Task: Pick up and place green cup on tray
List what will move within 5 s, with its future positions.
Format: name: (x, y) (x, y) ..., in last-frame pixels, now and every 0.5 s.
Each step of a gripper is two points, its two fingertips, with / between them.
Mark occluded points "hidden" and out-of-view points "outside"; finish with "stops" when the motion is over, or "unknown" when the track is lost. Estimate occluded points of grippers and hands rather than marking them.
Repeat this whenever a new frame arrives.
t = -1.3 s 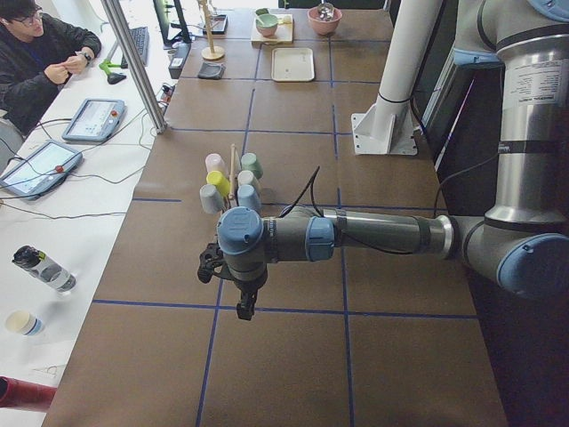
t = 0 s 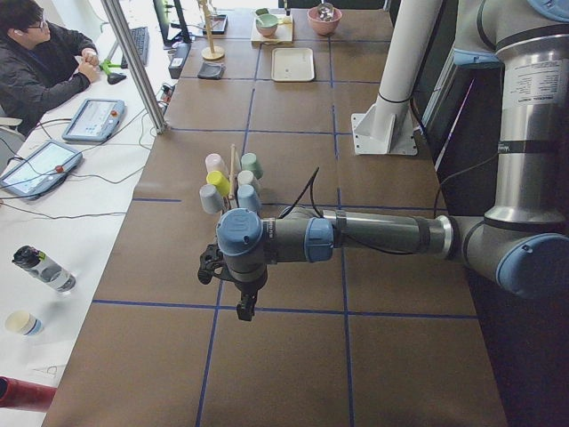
cream rectangular tray: (293, 65) (293, 65) (293, 65) (293, 65) (294, 65) (295, 65) (296, 66) (296, 67) (287, 69) (274, 72) (274, 90)
robot's right gripper: (288, 15)/(287, 10) (286, 29)/(285, 25) (289, 40)/(288, 36) (291, 47)/(290, 43) (292, 50)/(291, 46) (293, 52)/(292, 49) (292, 52)/(292, 51) (292, 51)/(292, 51) (285, 51)/(285, 51) (272, 64)/(272, 64) (267, 87)/(267, 87)

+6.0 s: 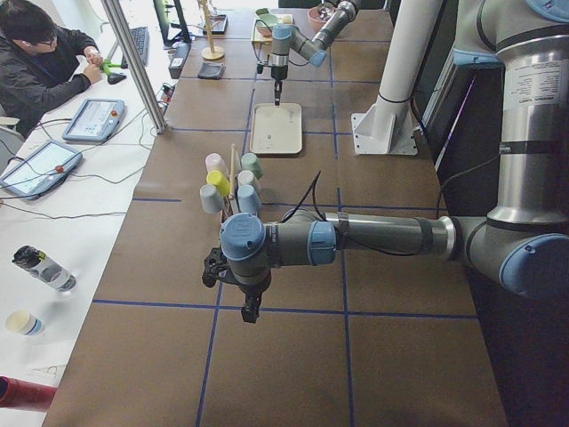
robot's left gripper: (255, 315)/(264, 281) (255, 315)/(264, 282) (256, 315)/(264, 282) (254, 312)/(263, 279) (237, 301)/(250, 271) (217, 284)/(233, 255) (206, 264)/(225, 238) (205, 224)/(221, 201) (216, 185)/(226, 164) (237, 162)/(245, 143) (244, 152)/(251, 135)
robot's right gripper: (278, 107)/(278, 106) (280, 108)/(280, 108) (280, 109)/(280, 108) (279, 107)/(280, 102) (270, 86)/(271, 79) (259, 61)/(257, 52) (259, 33)/(255, 24) (268, 18)/(262, 10) stops

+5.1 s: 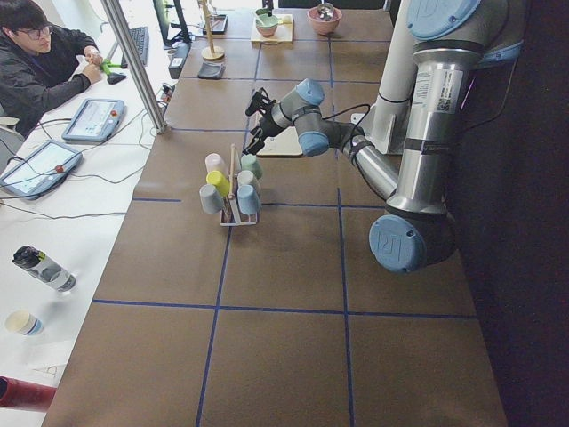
robot's left gripper: (245, 154)/(252, 136) (253, 155)/(258, 138) (255, 149)/(262, 133) (254, 151)/(261, 135) (252, 151)/(258, 136) (252, 149)/(258, 134) (253, 146)/(262, 132) (254, 146)/(267, 136) (253, 144)/(271, 140) (248, 147)/(270, 147) (244, 139)/(266, 140)

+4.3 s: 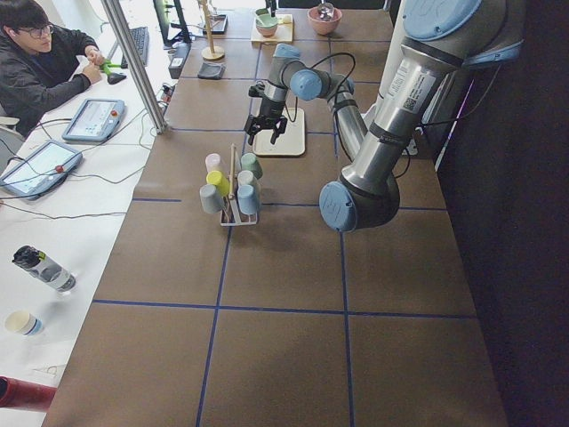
robot's left gripper: (251, 145)/(272, 144) (245, 145)/(267, 146) (240, 138)/(263, 141) (241, 137)/(264, 141) (244, 142)/(267, 147) (242, 147)/(265, 153) (245, 154)/(267, 159) (244, 155)/(267, 161) (243, 163)/(266, 168) (244, 167)/(266, 173) (244, 168)/(266, 174)

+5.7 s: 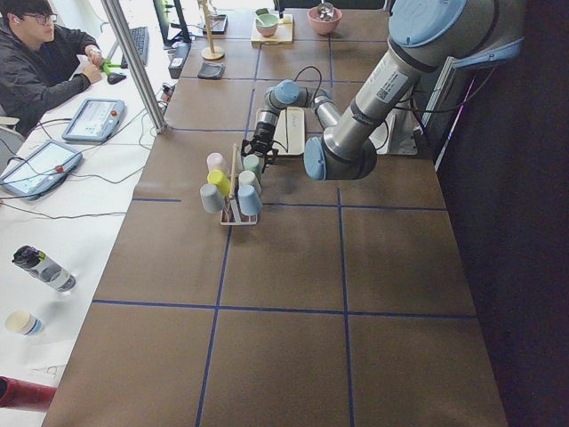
pale green cup: (252, 167) (252, 166) (251, 159) (250, 152) (248, 139) (249, 127) (254, 119) (256, 111) (258, 103) (259, 95) (252, 92)
robot's left gripper: (246, 169)/(263, 174) (246, 168)/(261, 172) (246, 164)/(261, 168) (246, 154)/(262, 159) (239, 143)/(255, 148) (242, 124)/(258, 131) (245, 116)/(261, 122) (250, 111)/(264, 115) (252, 99)/(266, 100) (252, 89)/(265, 87) (246, 84)/(259, 79)

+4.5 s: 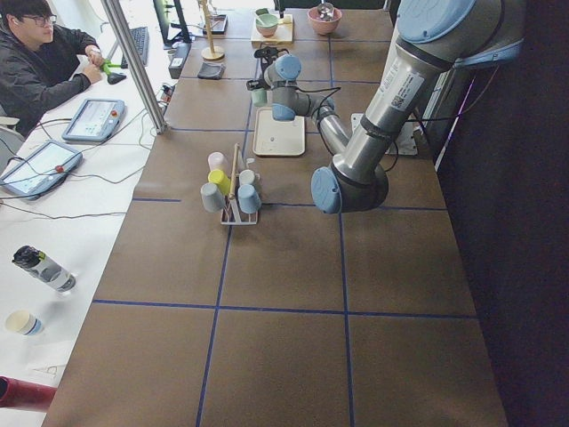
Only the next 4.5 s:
pale green cup: (259, 94) (252, 92) (254, 96) (261, 105) (269, 113) (270, 117) (269, 119) (269, 121) (270, 123) (275, 127)
robot's left gripper: (251, 89)/(265, 87) (245, 84)/(258, 79) (238, 95)/(251, 89) (250, 105)/(261, 98) (264, 112)/(273, 103) (265, 118)/(274, 109) (263, 119)/(271, 110) (264, 122)/(271, 113) (264, 125)/(274, 115) (267, 130)/(277, 118)

